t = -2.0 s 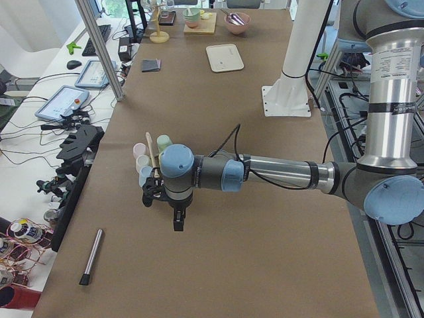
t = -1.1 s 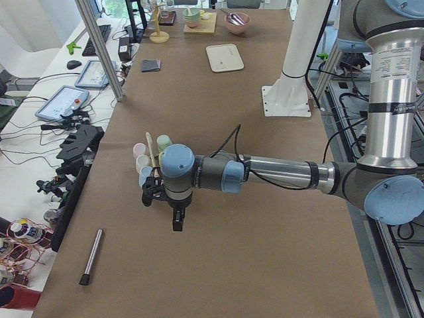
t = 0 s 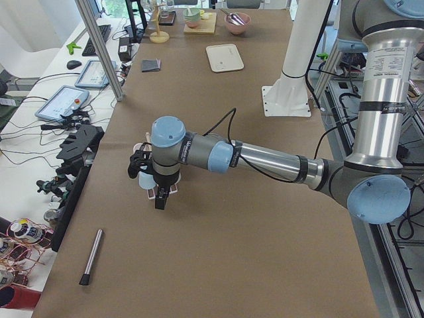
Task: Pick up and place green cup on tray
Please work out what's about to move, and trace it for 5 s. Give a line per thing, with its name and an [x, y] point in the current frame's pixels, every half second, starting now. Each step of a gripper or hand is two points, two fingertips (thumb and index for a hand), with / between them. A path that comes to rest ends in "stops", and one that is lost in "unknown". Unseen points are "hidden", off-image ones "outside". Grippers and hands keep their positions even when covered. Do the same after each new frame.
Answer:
person's hand: outside outside outside outside outside outside [10, 98]/[7, 105] [13, 99]/[10, 106] [18, 101]/[15, 107] [22, 102]/[20, 108] [22, 102]/[20, 108]
robot's left gripper: [162, 207]/[168, 185] [156, 202]/[164, 181] [153, 202]/[164, 182] [151, 188]/[164, 172] [149, 168]/[167, 162] [148, 140]/[168, 146] [157, 123]/[173, 136] [162, 121]/[174, 136] [160, 121]/[170, 135] [162, 124]/[170, 136] [163, 130]/[170, 142]
robot's right gripper: [215, 9]/[216, 3] [214, 9]/[216, 3] [213, 9]/[215, 4] [211, 12]/[215, 7] [210, 27]/[212, 21] [209, 38]/[210, 31] [215, 44]/[214, 38] [221, 45]/[220, 40] [223, 48]/[221, 43] stops

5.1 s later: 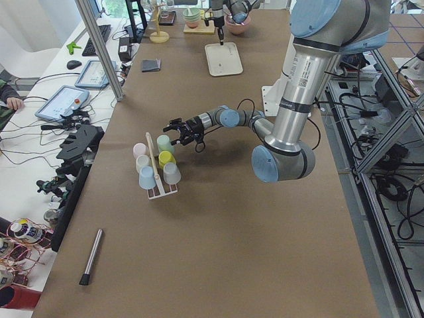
green cup: [166, 144] [166, 144] [166, 144] [166, 144] [166, 144] [166, 144] [166, 144] [165, 144] [164, 143] [163, 140] [163, 135]
cream rectangular tray: [223, 59] [210, 68] [197, 78] [193, 89] [197, 95] [205, 97] [208, 98] stops
robot's left gripper: [163, 131]/[170, 143] [162, 136]/[169, 148] [162, 137]/[169, 149] [162, 140]/[169, 152] [161, 141]/[168, 154] [160, 141]/[167, 154] [160, 142]/[167, 154] [159, 143]/[165, 153] [158, 142]/[163, 151] [157, 138]/[162, 147] [158, 136]/[163, 145]
robot's right gripper: [222, 45]/[222, 45] [214, 47]/[214, 47] [201, 62]/[201, 62] [198, 76]/[198, 76] [202, 80]/[202, 80] [208, 80]/[208, 80] [211, 81]/[211, 81] [211, 82]/[211, 82] [211, 83]/[211, 83] [209, 80]/[210, 78] [202, 59]/[204, 55]

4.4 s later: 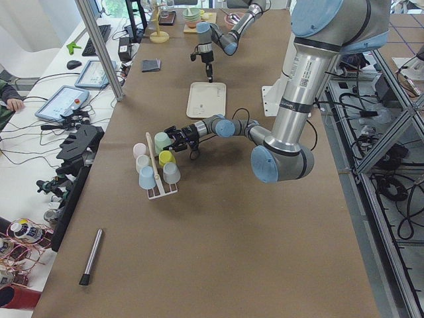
green cup: [163, 141] [163, 136] [162, 131] [162, 123] [162, 115] [166, 104] [172, 93] [179, 84] [187, 81] [196, 77] [196, 81]
robot's left gripper: [157, 139]/[162, 147] [158, 137]/[163, 146] [157, 129]/[162, 138] [157, 119]/[161, 128] [160, 112]/[162, 121] [161, 100]/[161, 112] [169, 87]/[170, 100] [176, 75]/[182, 86] [185, 74]/[195, 78] [191, 77]/[201, 74] [189, 81]/[199, 77]
robot's right gripper: [210, 81]/[211, 79] [202, 63]/[205, 59] [198, 37]/[200, 32] [206, 14]/[206, 8] [212, 3]/outside [215, 3]/outside [215, 4]/outside stops

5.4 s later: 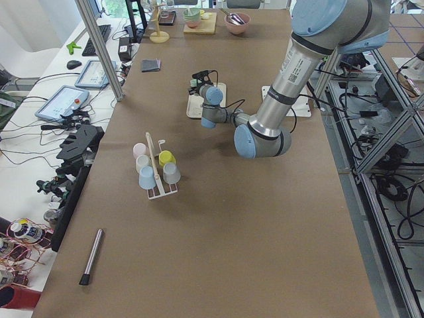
green cup: [196, 87] [202, 91] [204, 94] [206, 97] hidden hidden hidden hidden [207, 99] stops
robot's left gripper: [191, 87]/[201, 84] [201, 89]/[210, 85] [202, 90]/[211, 87] [200, 95]/[211, 92] [200, 104]/[213, 100] [199, 98]/[214, 94] [192, 91]/[206, 87] [174, 97]/[187, 93] [146, 101]/[163, 98] [135, 135]/[151, 123] [162, 191]/[171, 171]

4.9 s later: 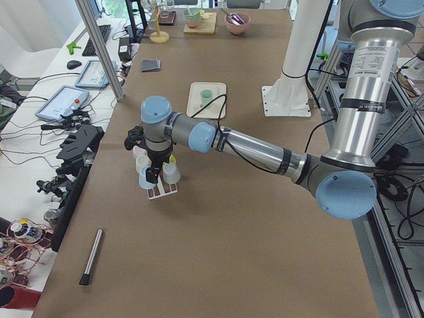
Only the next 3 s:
robot's left gripper: [153, 179]/[165, 161] [173, 211]/[180, 189] [179, 224]/[187, 201] [181, 226]/[188, 203] [182, 227]/[189, 203] [185, 229]/[192, 206] [186, 229]/[192, 205]

